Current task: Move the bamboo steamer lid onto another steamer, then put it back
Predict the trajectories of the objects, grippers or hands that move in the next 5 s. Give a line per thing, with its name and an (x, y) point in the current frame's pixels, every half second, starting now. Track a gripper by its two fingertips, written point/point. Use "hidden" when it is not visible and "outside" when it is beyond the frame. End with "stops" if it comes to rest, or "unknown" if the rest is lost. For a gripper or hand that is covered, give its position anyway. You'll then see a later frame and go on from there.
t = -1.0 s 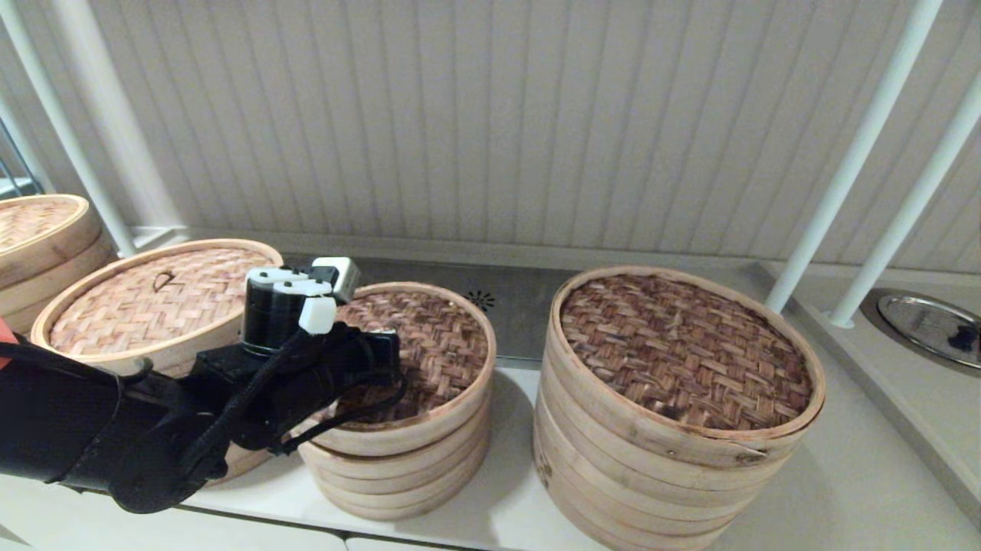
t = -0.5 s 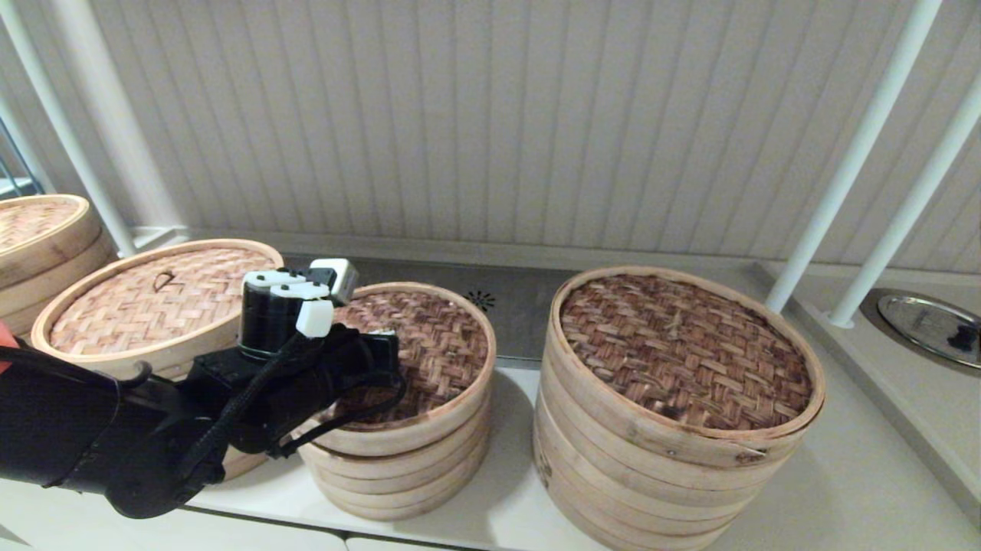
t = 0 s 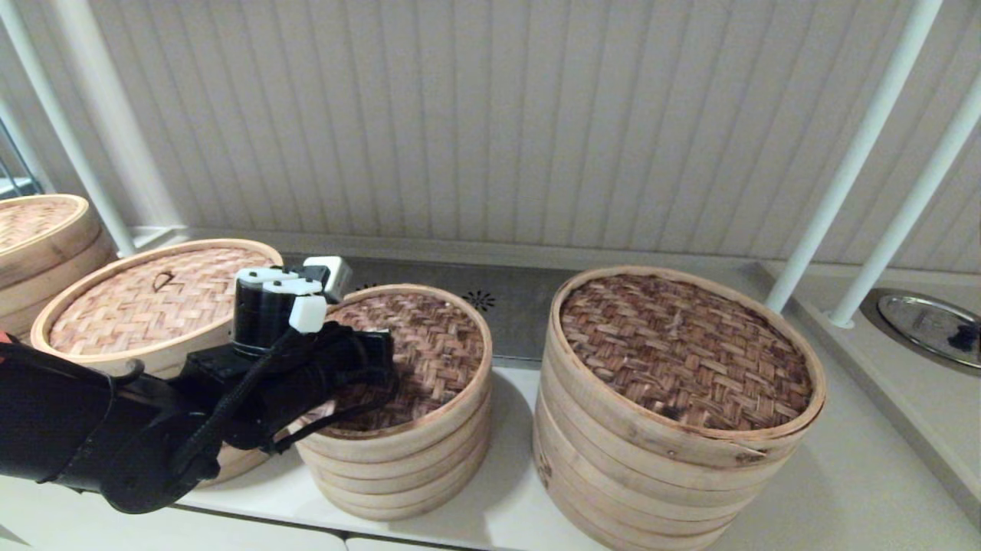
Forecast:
robot's left gripper: (377, 332)/(379, 332) (374, 329)/(376, 329) (379, 325)/(381, 325) (382, 325)/(384, 325) (381, 329)/(383, 329) (358, 321)/(401, 321) (316, 289)/(384, 290) (175, 255)/(177, 255) outside outside outside

